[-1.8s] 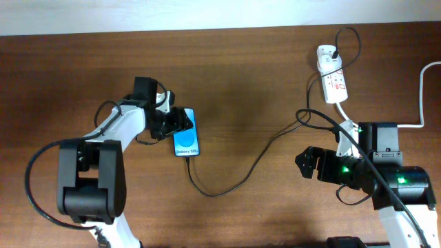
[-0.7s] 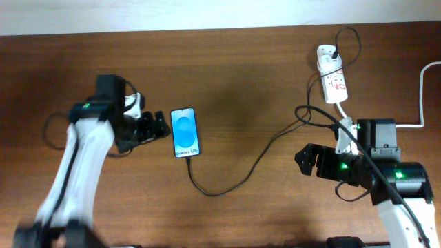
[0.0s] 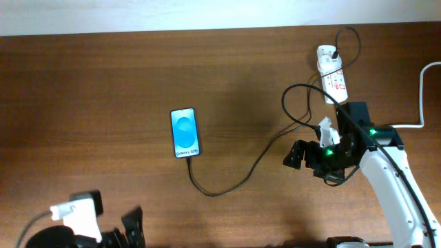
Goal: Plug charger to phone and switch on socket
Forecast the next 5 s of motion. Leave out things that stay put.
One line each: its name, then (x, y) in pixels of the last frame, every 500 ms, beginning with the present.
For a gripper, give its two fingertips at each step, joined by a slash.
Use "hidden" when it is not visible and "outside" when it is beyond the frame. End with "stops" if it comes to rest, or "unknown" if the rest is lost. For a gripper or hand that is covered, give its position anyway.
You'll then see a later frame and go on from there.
robot's left gripper: (98, 217)/(140, 209) (106, 234)/(147, 226) stops
robot's right gripper: (285, 163)/(313, 173) (285, 163)/(313, 174) (296, 154)/(304, 158) (328, 139)/(328, 140) (366, 131)/(367, 131) (351, 102)/(351, 102) (347, 80)/(347, 80) (345, 77)/(345, 78) (341, 74)/(341, 74) (341, 72)/(341, 72) (338, 70)/(338, 70)

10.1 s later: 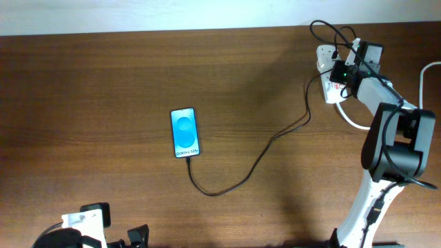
black charging cable: (274, 137) (266, 130) (262, 127) (264, 129) stops
robot's right gripper: (336, 70)/(336, 70) (321, 73)/(321, 73) (305, 89)/(305, 89) (338, 62)/(338, 62) (369, 78)/(370, 78) (375, 144)/(402, 147) (352, 177)/(398, 185) (347, 216)/(394, 223) (347, 217)/(394, 223) (349, 233)/(397, 237) outside

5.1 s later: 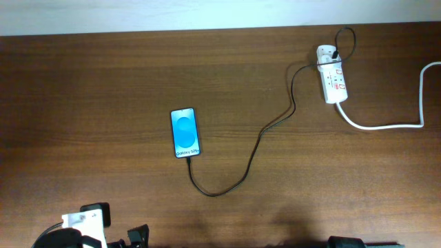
robot's left gripper: (106, 234)/(147, 226) (106, 234)/(147, 226) (106, 234)/(147, 226) (106, 234)/(147, 226) (106, 234)/(147, 226) (106, 234)/(147, 226) (106, 234)/(147, 226) (106, 234)/(147, 226) (106, 234)/(147, 226) (104, 229)/(145, 220) (102, 194)/(142, 189)
robot's right gripper: outside outside (334, 215)/(379, 210) (303, 168)/(339, 154) (300, 155)/(333, 143) (306, 149)/(337, 146) stops

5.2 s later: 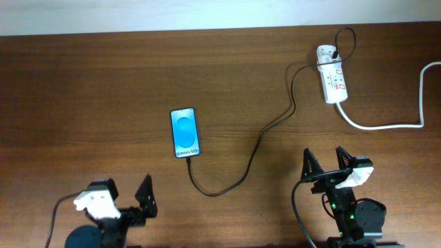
robot's left gripper: (110, 180)/(147, 176) (123, 158)/(157, 158) (114, 159)/(148, 154) (112, 159)/(146, 153) stops

